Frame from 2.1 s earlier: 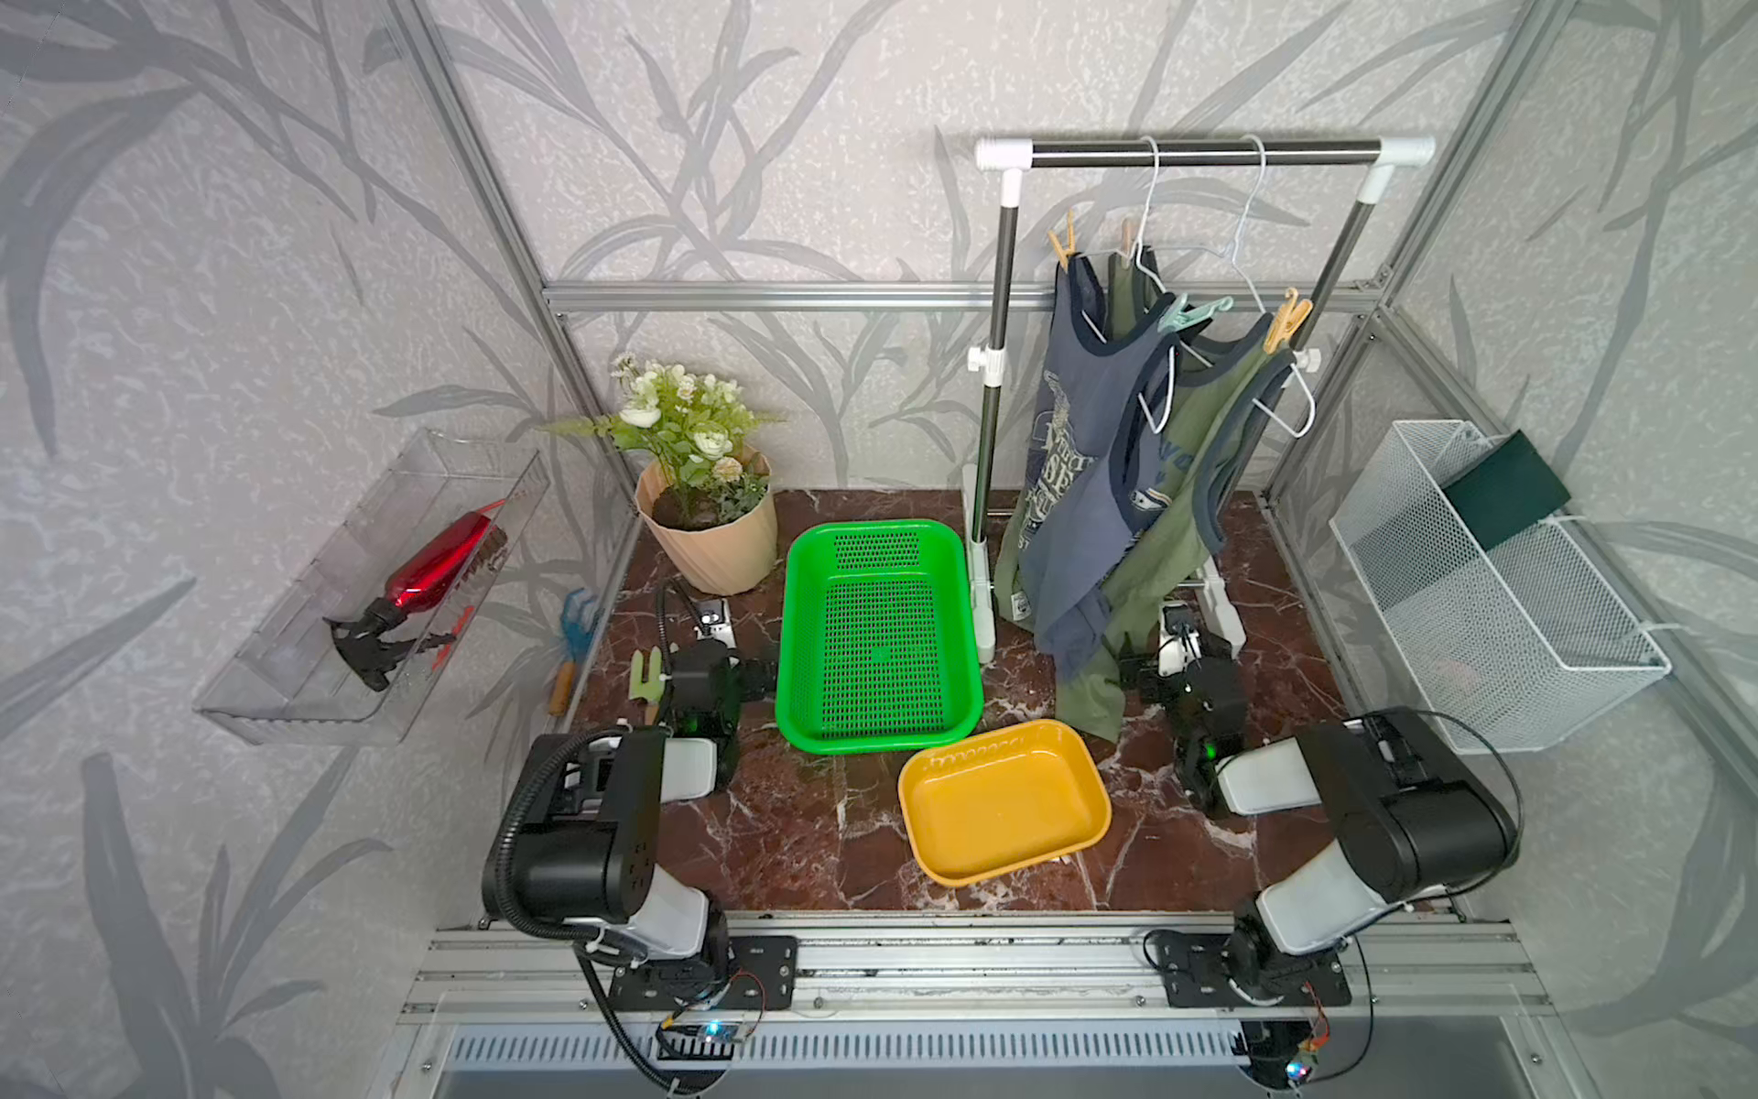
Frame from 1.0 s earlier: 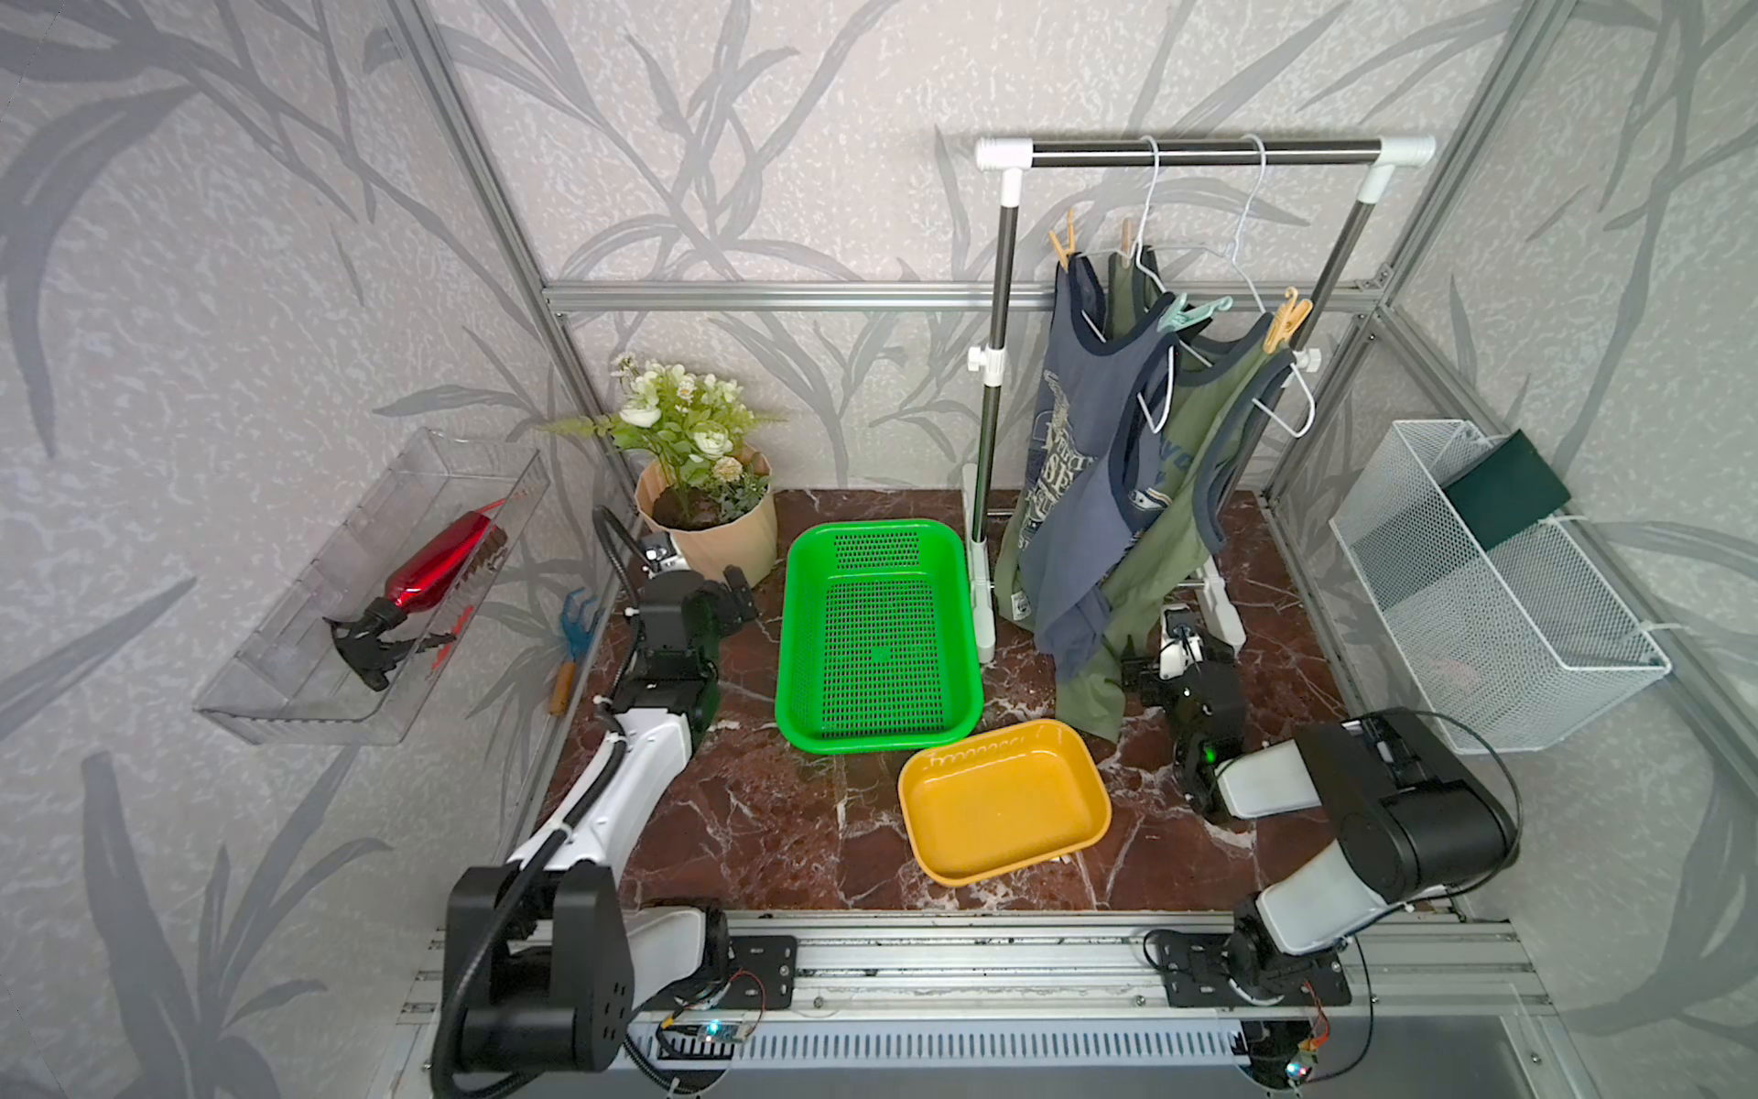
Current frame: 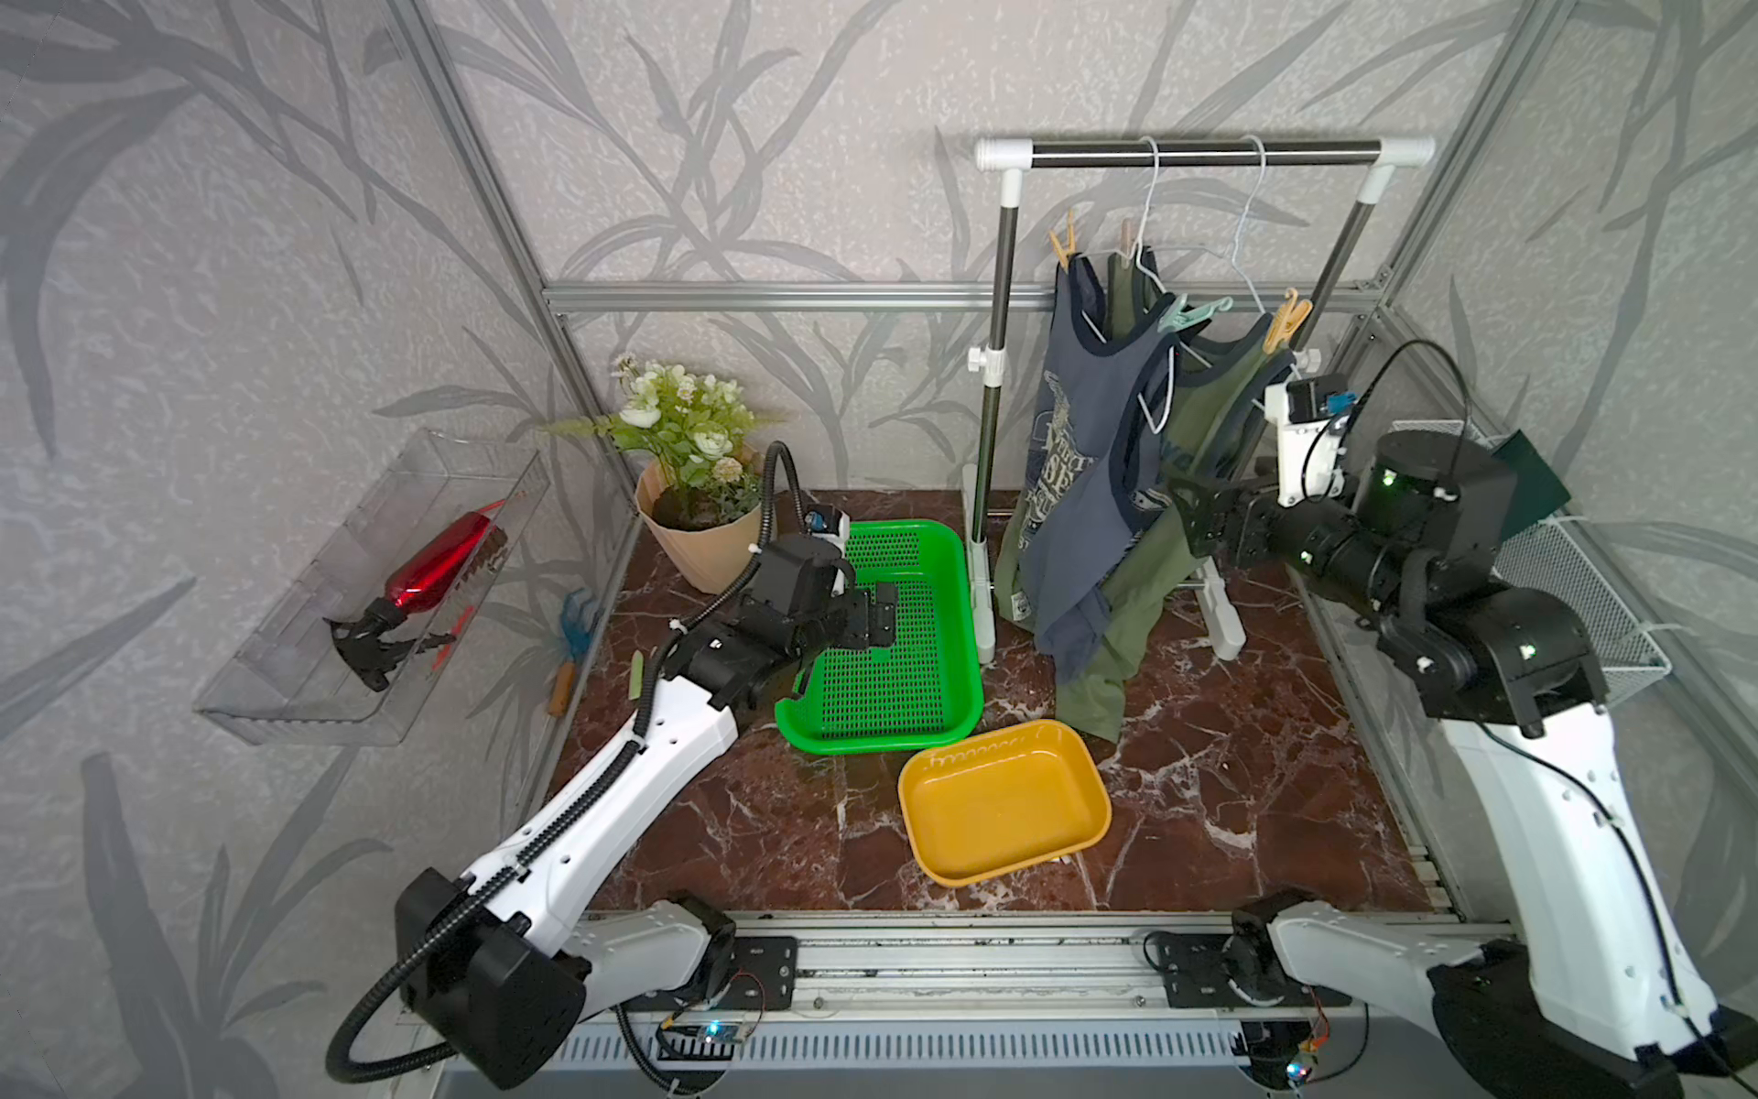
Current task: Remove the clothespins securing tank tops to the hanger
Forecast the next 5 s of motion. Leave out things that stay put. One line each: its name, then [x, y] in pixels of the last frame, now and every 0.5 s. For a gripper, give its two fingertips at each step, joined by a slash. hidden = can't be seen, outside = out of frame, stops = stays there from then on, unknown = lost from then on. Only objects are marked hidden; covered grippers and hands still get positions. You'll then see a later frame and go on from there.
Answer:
navy blue tank top: [1093, 462] [1093, 462] [1091, 461] [1085, 459] [1087, 457] [1098, 455] [1109, 450] [1103, 441] [1092, 457] [1115, 448] [1090, 563]
white wire hanger: [1134, 297] [1133, 297] [1131, 297] [1129, 297] [1129, 295] [1138, 290] [1147, 281] [1140, 273] [1132, 308] [1148, 297] [1137, 475]
orange clothespin: [1063, 245] [1063, 245] [1067, 241] [1080, 231] [1082, 233] [1102, 231] [1118, 221] [1092, 205] [1076, 238] [1071, 206] [1049, 357]
teal clothespin: [1195, 313] [1190, 313] [1182, 313] [1167, 310] [1167, 306] hidden hidden [1192, 290] [1185, 326] [1217, 319] [1231, 481]
robot's left gripper: [818, 588]/[892, 593] [821, 595]/[894, 602] [825, 612]/[897, 619] [822, 615]/[894, 622] [822, 615]/[894, 622] [821, 615]/[893, 623] [822, 618]/[894, 625] [823, 618]/[895, 626] [823, 622]/[894, 629] [822, 618]/[894, 628] [834, 543]/[910, 552]
robot's right gripper: [1171, 482]/[1253, 467] [1129, 412]/[1204, 405] [1119, 316]/[1190, 311] [1115, 334]/[1151, 333] [1112, 327]/[1148, 324] [1108, 312]/[1142, 306] [1120, 287]/[1154, 279] [1109, 306]/[1142, 298] [1116, 335]/[1149, 325] [1130, 328]/[1159, 315] [1140, 491]/[1165, 471]

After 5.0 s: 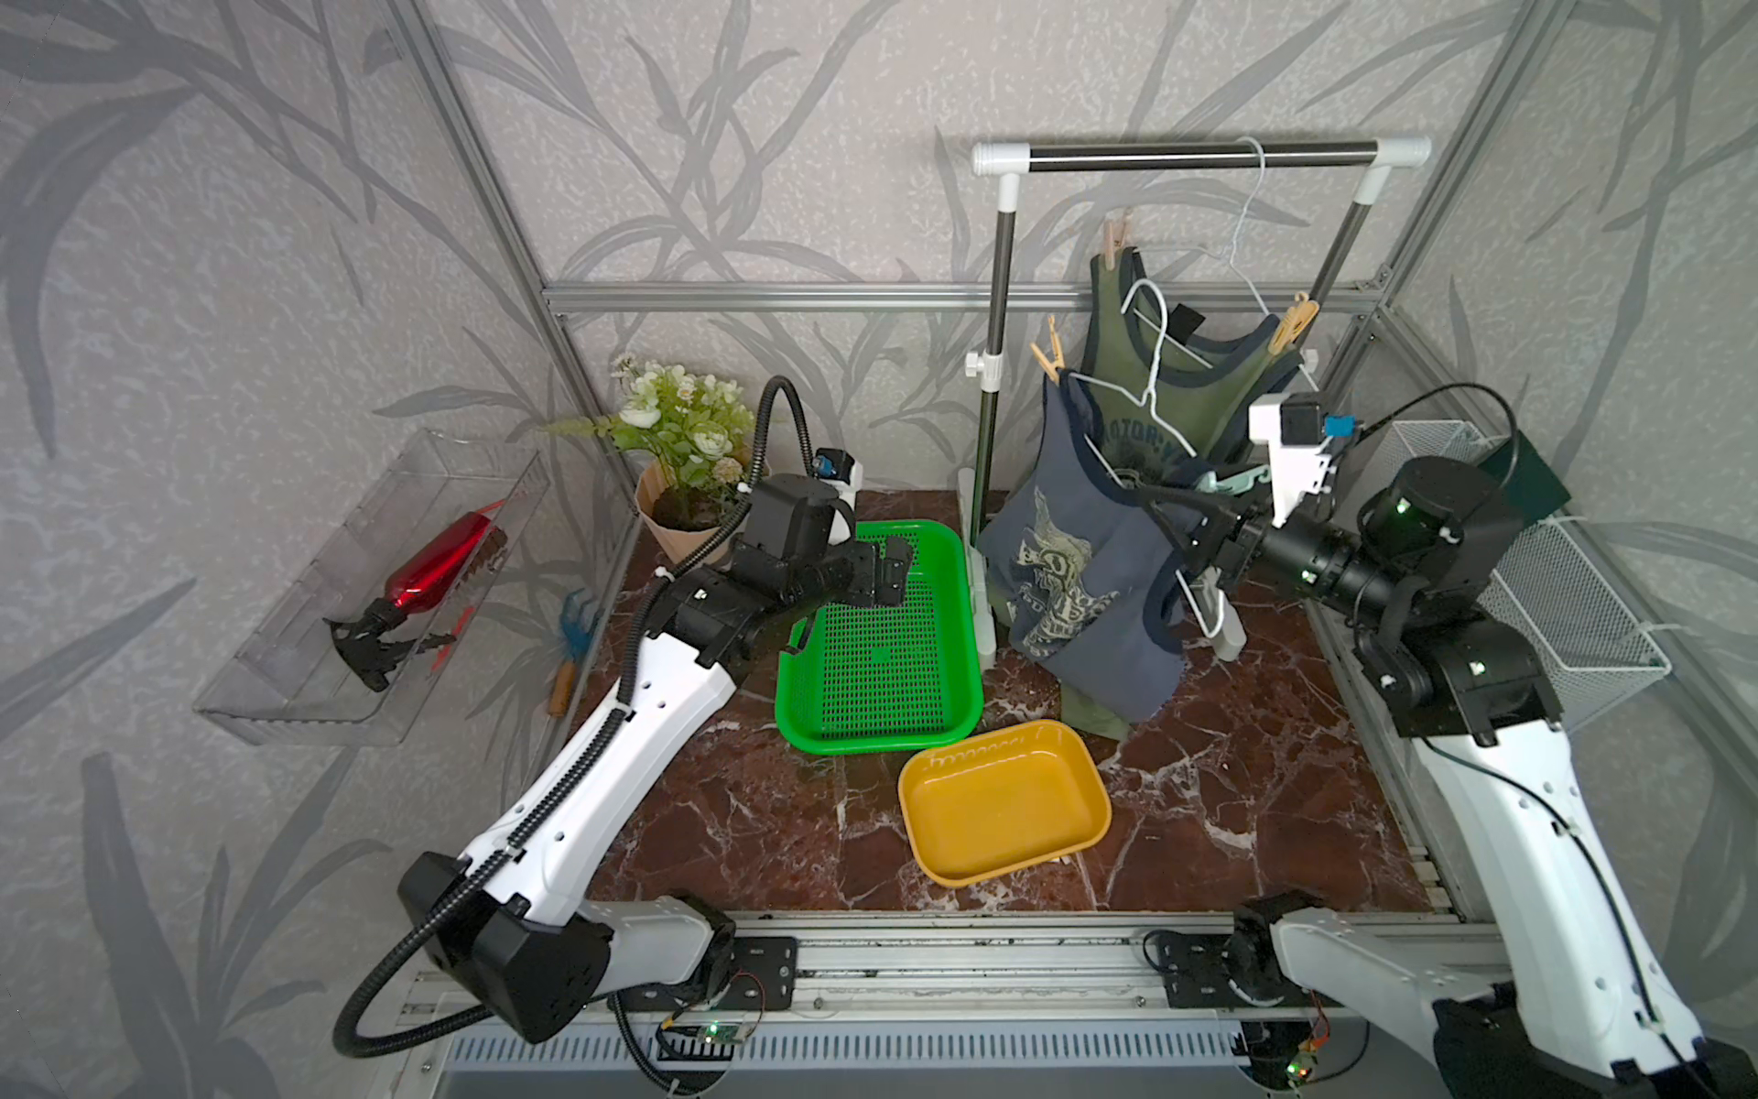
navy blue tank top: [1090, 563] [1074, 632] [1050, 654] [1044, 655] [1038, 657] [1030, 662] [1030, 662] [1027, 665] [1027, 667] [1031, 668] [1040, 659]
white wire hanger: [1137, 475] [1104, 580] [1066, 626] [1049, 641] [1033, 657] [1019, 673] [1019, 681] [1016, 693] [1016, 697] [1025, 683] [1051, 631]
orange clothespin: [1049, 357] [983, 478] [930, 535] [920, 542] [909, 549] [904, 560] [904, 560] [904, 563] [901, 552] [904, 562] [930, 657]
teal clothespin: [1231, 481] [1198, 585] [1157, 641] [1133, 670] [1110, 698] [1088, 723] [1090, 728] [1080, 744] [1083, 749] [1091, 728] [1109, 656]
robot's left gripper: [834, 543]/[910, 552] [826, 516]/[904, 511] [864, 528]/[935, 509] [877, 552]/[941, 524] [895, 561]/[934, 540] [883, 555]/[915, 534] [881, 555]/[910, 536] [891, 552]/[905, 542] [887, 534]/[900, 526] [885, 519]/[898, 513] [897, 586]/[910, 581]
robot's right gripper: [1140, 491]/[1165, 471] [1110, 607]/[1123, 584] [1065, 672]/[1073, 644] [1049, 688]/[1060, 656] [1032, 718]/[1047, 679] [1017, 739]/[1034, 697] [1022, 742]/[1039, 700] [1012, 758]/[1029, 714] [1020, 759]/[1038, 715] [1025, 758]/[1044, 716] [1053, 649]/[1079, 626]

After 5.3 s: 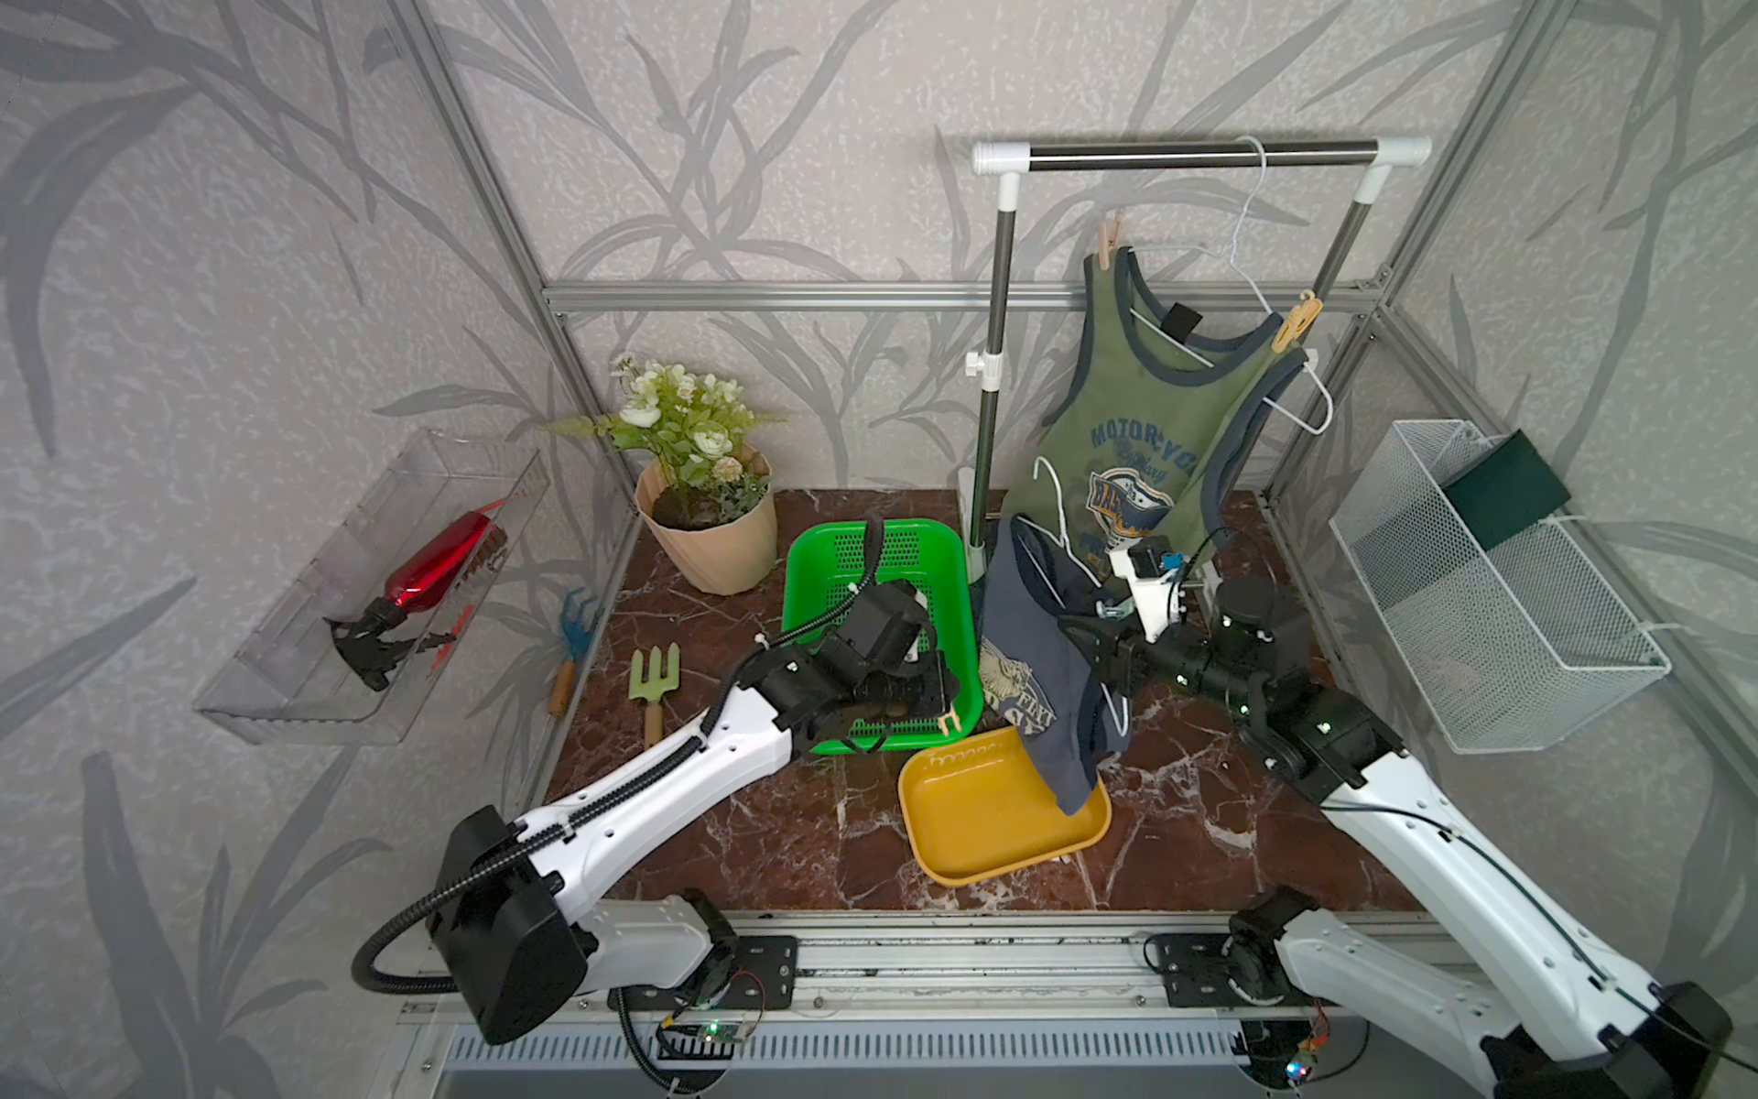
white wire hanger: [1069, 596] [1074, 596] [1074, 598] [1077, 599] [1066, 615] [1056, 627] stops
orange clothespin: [948, 720] [997, 775] hidden hidden [989, 780] stops
teal clothespin: [1121, 607] [1129, 613] [1129, 615] [1134, 615] [1137, 632] [1134, 646] [1132, 657] stops
robot's left gripper: [942, 686]/[954, 683] [992, 747]/[1005, 748] [998, 766]/[1010, 768] [974, 771]/[1033, 787] [890, 664]/[953, 675] [847, 569]/[908, 573] [912, 561]/[957, 541] [954, 559]/[980, 538] [983, 561]/[1006, 540] [996, 559]/[1014, 543] [994, 576]/[1016, 560]
robot's right gripper: [1060, 622]/[1086, 603] [1065, 626]/[1090, 605] [1065, 629]/[1089, 608] [1068, 631]/[1092, 609] [1062, 653]/[1081, 627] [1061, 672]/[1073, 645] [1060, 681]/[1072, 653] [1059, 683]/[1070, 655] [1053, 682]/[1064, 655] stops

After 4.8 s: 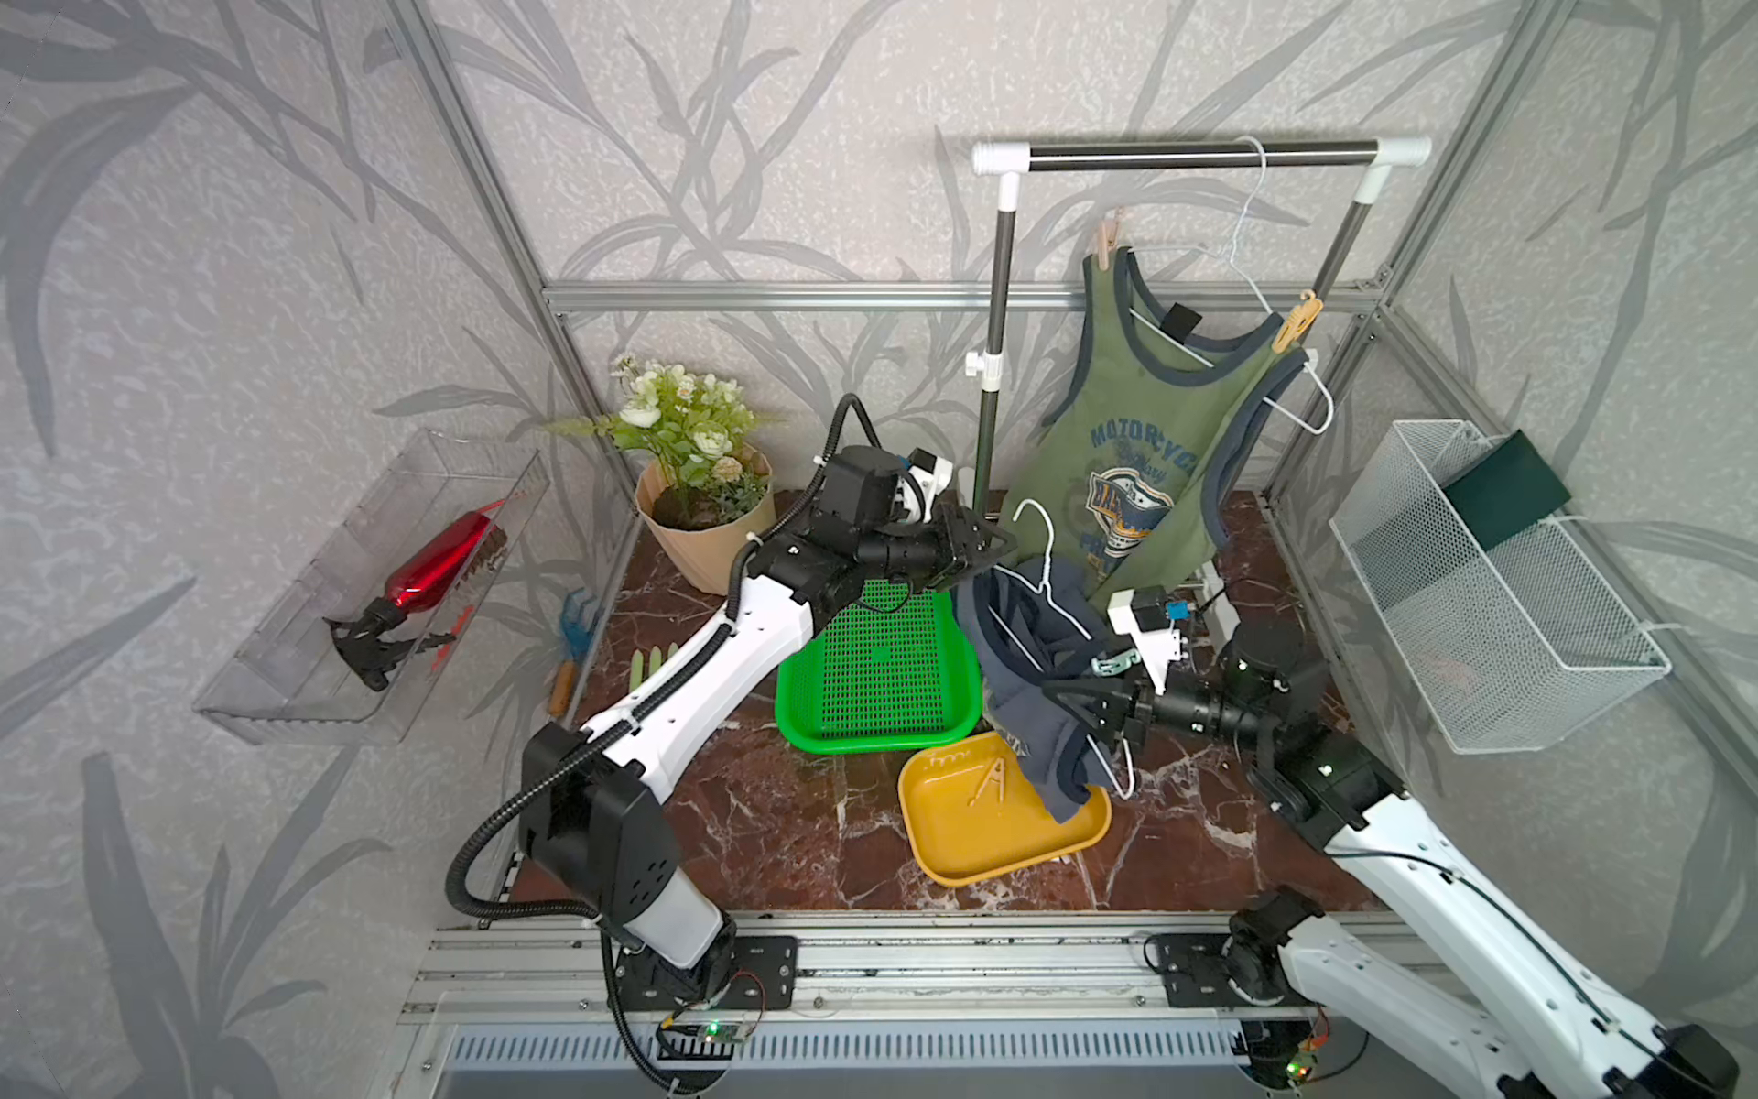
white wire hanger: [1052, 640] [1052, 637] [1044, 632] [1044, 632] [1044, 632] [1043, 636] [1037, 640] [1022, 647] [1014, 658] [1000, 662] [989, 667]
robot's left gripper: [998, 558]/[1017, 544] [982, 572]/[1011, 554] [879, 517]/[938, 491] [910, 561]/[958, 535] [945, 551]/[974, 532] [971, 546]/[985, 536] [976, 556]/[980, 551] [965, 540]/[967, 538] [958, 541]/[961, 539] [935, 547]/[937, 545] [919, 579]/[920, 577]
robot's right gripper: [1045, 688]/[1056, 660] [1048, 687]/[1059, 658] [1045, 680]/[1053, 651] [1044, 682]/[1051, 652] [1042, 680]/[1049, 650] [1036, 680]/[1044, 651] [1034, 690]/[1042, 661] [1043, 697]/[1059, 656] [1042, 712]/[1063, 672] [1049, 737]/[1079, 701] [1025, 724]/[1056, 684]

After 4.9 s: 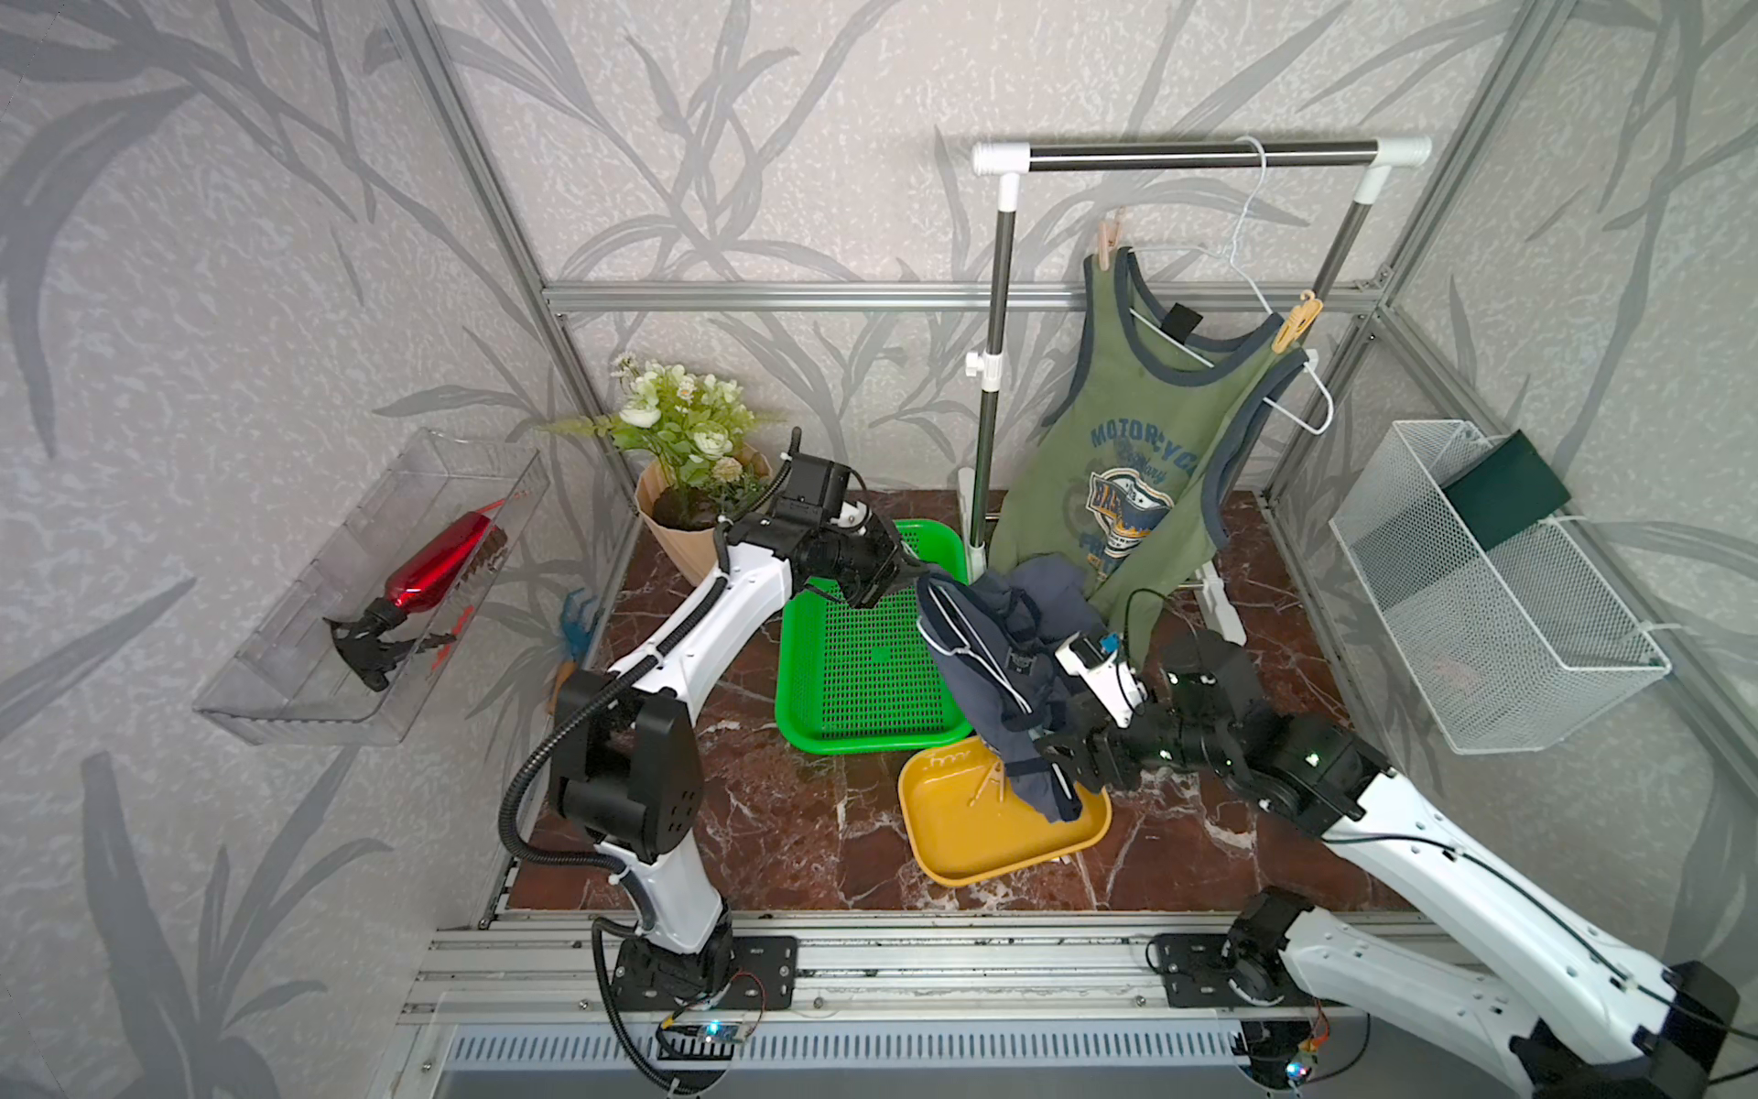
white wire hanger: [989, 668] [988, 665] [985, 664] [983, 662] [982, 662] [977, 658] [972, 658] [963, 682] [936, 706] stops
teal clothespin: hidden [1074, 738] [1078, 731] [1080, 729] [1091, 731] [1101, 761] [1095, 780] [1099, 776] [1043, 813] stops
robot's left gripper: [923, 571]/[925, 569] [912, 579]/[913, 577] [904, 582]/[905, 579] [901, 578]/[902, 576] [896, 595]/[905, 583] [883, 597]/[906, 574] [878, 604]/[896, 588] [886, 604]/[892, 598] [869, 636]/[870, 635] stops
robot's right gripper: [1037, 746]/[1068, 708] [966, 704]/[984, 674] [975, 696]/[993, 664] [969, 691]/[990, 654] [975, 669]/[976, 667] [965, 668]/[966, 666] [948, 653]/[949, 651] [950, 669]/[951, 667] [1002, 707]/[1032, 670] [1036, 819]/[1072, 777] [1044, 853]/[1080, 822]

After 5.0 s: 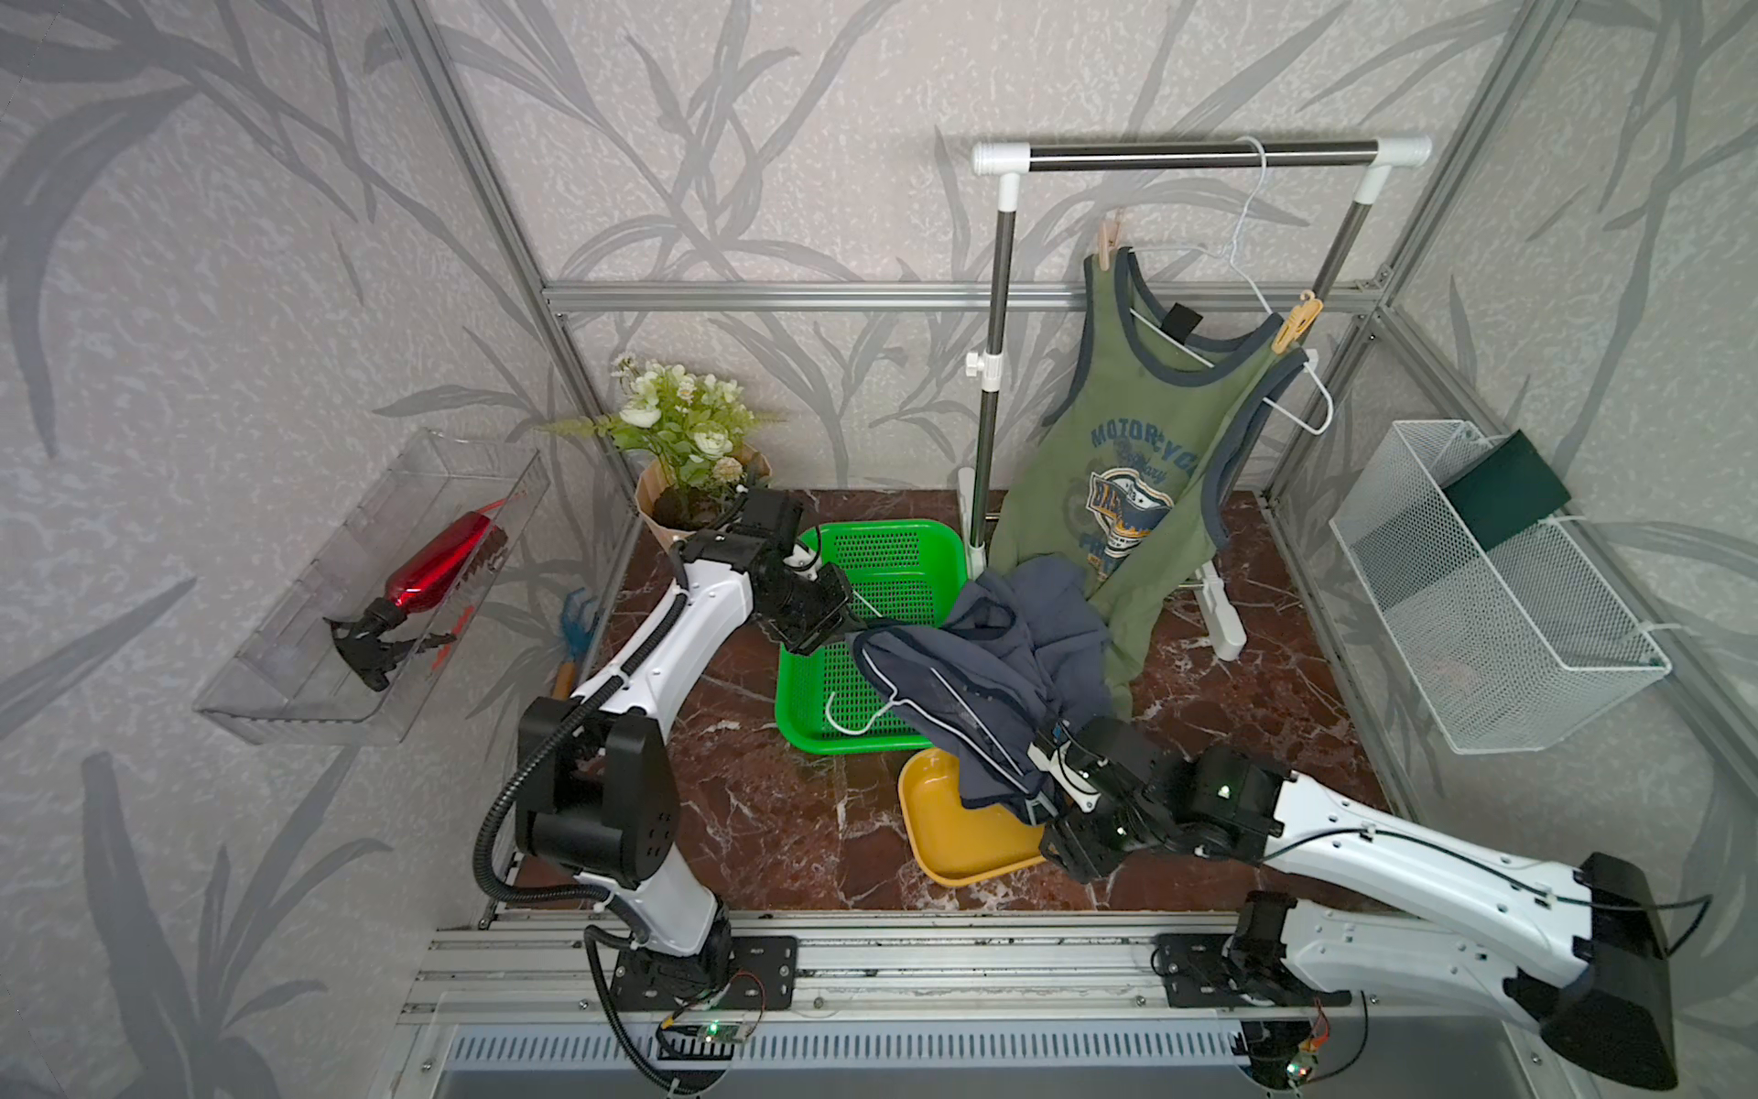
teal clothespin: [1041, 813] hidden hidden [1041, 813] [1041, 814] [1043, 816] [1061, 809] [1050, 801] [998, 762] [984, 742] [986, 728]
robot's right gripper: [1044, 853]/[1080, 822] [1013, 819]/[1035, 803] [1012, 793]/[1014, 792] [1011, 791]/[1029, 778] [1029, 788]/[1059, 778] [1014, 781]/[1029, 777] [1017, 770]/[1019, 770] [1000, 748]/[1002, 748] [969, 698]/[971, 698] [949, 695]/[988, 684] [983, 737]/[1019, 691]

